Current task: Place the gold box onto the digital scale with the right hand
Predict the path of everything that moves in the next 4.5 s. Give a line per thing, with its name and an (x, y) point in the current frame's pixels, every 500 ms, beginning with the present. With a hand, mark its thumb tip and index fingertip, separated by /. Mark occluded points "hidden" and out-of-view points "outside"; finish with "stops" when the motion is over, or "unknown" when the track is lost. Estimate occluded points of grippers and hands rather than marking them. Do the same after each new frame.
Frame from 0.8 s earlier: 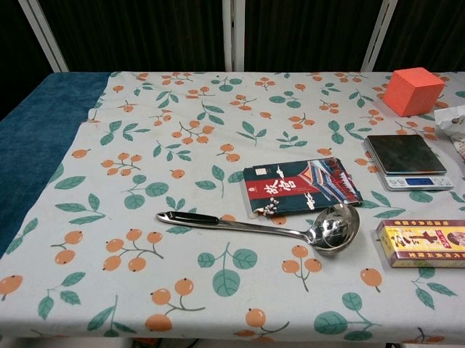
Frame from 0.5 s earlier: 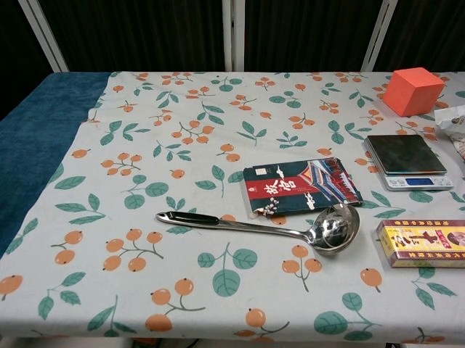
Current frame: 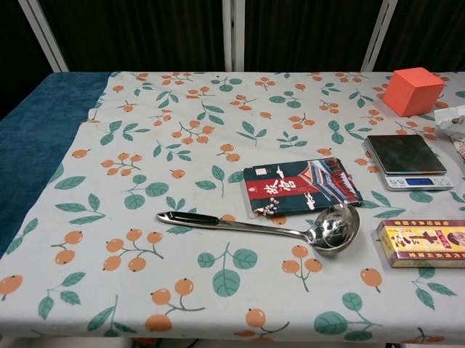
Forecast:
gold box: (428, 243) (428, 243) (428, 242) (429, 241) (430, 239) (432, 188) (431, 133) (416, 132) (412, 146) (416, 149)
right robot hand: outside (464, 265)/(418, 186) (448, 268)/(399, 193) (435, 271)/(388, 205) (432, 268)/(389, 210) (440, 218)/(398, 159) (437, 154)/(397, 110) (420, 152)/(380, 116) (417, 165)/(377, 131) (430, 166)/(379, 105)

